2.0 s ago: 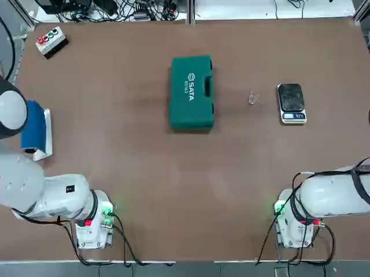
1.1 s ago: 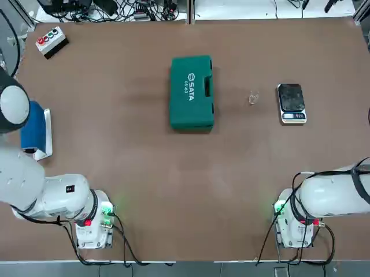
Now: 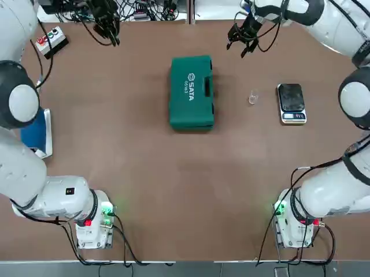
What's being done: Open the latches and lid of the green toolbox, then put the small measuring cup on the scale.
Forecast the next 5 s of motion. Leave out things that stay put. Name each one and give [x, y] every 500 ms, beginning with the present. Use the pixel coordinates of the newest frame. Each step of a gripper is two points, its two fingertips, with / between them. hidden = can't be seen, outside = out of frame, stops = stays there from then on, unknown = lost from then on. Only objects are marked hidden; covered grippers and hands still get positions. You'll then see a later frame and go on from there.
left gripper: [119, 43]/[114, 46] [130, 64]/[128, 68] [134, 79]/[133, 83] [140, 82]/[139, 85] [144, 83]/[143, 87] [146, 84]/[145, 87] [146, 83]/[145, 86] [144, 79]/[143, 83] stops
right gripper: [227, 49]/[242, 58] [220, 63]/[229, 74] [213, 76]/[219, 87] [210, 79]/[213, 89] [209, 80]/[211, 89] [209, 81]/[210, 88] [208, 78]/[210, 84] [206, 68]/[208, 74] [203, 62]/[204, 68] [199, 59]/[200, 65] [194, 57]/[194, 62]

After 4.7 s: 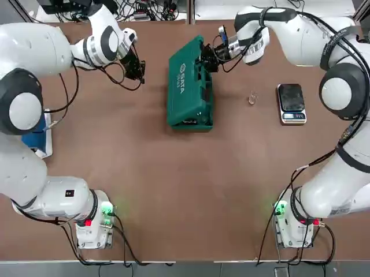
green toolbox: [190, 87] [189, 86] [189, 86] [188, 85] [185, 86] [177, 87] [172, 87] [172, 88] [172, 88] [170, 90] [170, 91]
left gripper: [145, 80]/[143, 84] [145, 78]/[144, 81] [145, 75]/[144, 78] [147, 76]/[145, 79] [147, 79]/[146, 83] [144, 80]/[143, 84] [141, 79]/[139, 83] [139, 80]/[137, 84] [138, 81]/[136, 85] [134, 81]/[132, 85] [133, 82]/[131, 86]
right gripper: [197, 58]/[198, 63] [191, 56]/[192, 61] [186, 55]/[185, 59] [178, 53]/[177, 58] [169, 52]/[167, 57] [164, 50]/[164, 56] [164, 47]/[170, 60] [177, 39]/[188, 56] [198, 28]/[211, 44] [240, 28]/[258, 34] [268, 19]/[288, 22]

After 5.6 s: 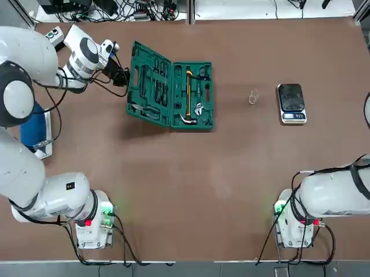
left gripper: [132, 83]/[130, 87] [131, 86]/[130, 90] [132, 89]/[130, 93] [132, 91]/[130, 94] [132, 92]/[131, 96] [132, 94]/[131, 97] [125, 88]/[124, 92] [111, 75]/[109, 79] [94, 51]/[91, 55] [80, 31]/[76, 34] [66, 17]/[62, 20]
right gripper: [301, 9]/[324, 9] [278, 33]/[298, 34] [261, 60]/[279, 62] [250, 77]/[266, 80] [245, 86]/[259, 88] [244, 91]/[256, 93] [243, 93]/[254, 96] [244, 94]/[253, 96] [246, 95]/[253, 96] [248, 95]/[253, 96] [250, 94]/[254, 95]

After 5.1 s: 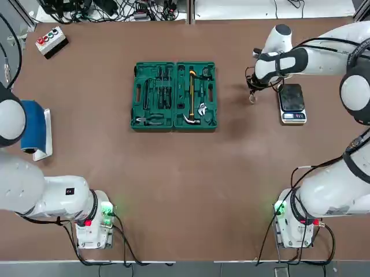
small clear measuring cup: [253, 98] [253, 96] [256, 91] [270, 86] [286, 85] [295, 86] [293, 92] stops
right gripper: [250, 94]/[254, 95] [250, 93]/[254, 93] [253, 87]/[257, 88] [268, 83]/[271, 83] [284, 82]/[288, 82] [294, 83]/[297, 84] [293, 87]/[297, 88] [292, 87]/[297, 88] [292, 85]/[299, 85] [293, 74]/[304, 74] [294, 46]/[313, 45]

